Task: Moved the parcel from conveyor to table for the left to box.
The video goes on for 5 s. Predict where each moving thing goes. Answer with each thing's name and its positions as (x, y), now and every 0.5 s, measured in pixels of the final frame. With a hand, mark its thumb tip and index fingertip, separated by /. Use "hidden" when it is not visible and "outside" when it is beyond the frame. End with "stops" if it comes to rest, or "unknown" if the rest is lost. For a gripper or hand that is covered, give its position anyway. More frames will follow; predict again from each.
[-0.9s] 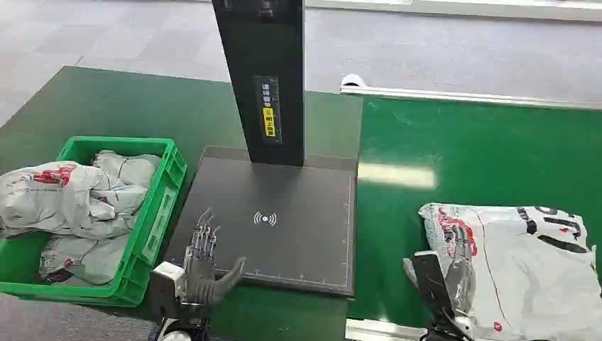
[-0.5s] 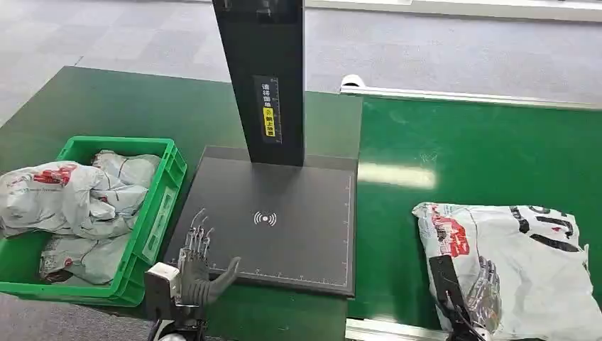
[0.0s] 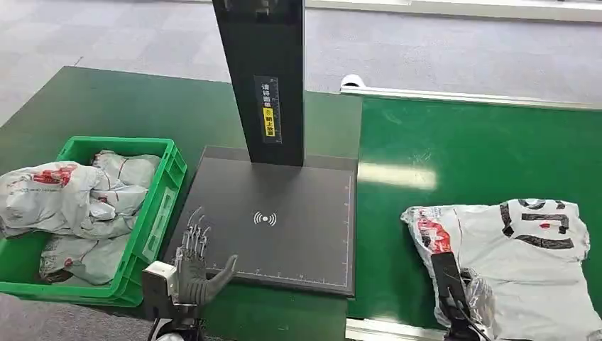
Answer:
white printed plastic parcel: (506, 270) (433, 247) (361, 224) (288, 201) (294, 216) (309, 221) (325, 229) (311, 207) (150, 148) (128, 158) (105, 167)
left robot hand: (234, 256)/(200, 208) (217, 238)/(176, 190) (199, 219)/(151, 171) (182, 201)/(126, 153) (223, 219)/(183, 163) (280, 241)/(259, 187) (302, 232)/(292, 202) (258, 188)/(247, 179) (82, 175)/(70, 165) (80, 181)/(61, 171) (79, 187)/(53, 178)
right robot hand: (446, 287)/(467, 272) (379, 267)/(394, 246) (313, 247)/(322, 220) (246, 227)/(249, 194) (322, 196)/(386, 131) (395, 181)/(519, 109) (425, 177)/(568, 113) (429, 175)/(563, 117) (434, 176)/(561, 124) (433, 178)/(555, 128) (432, 180)/(549, 132)

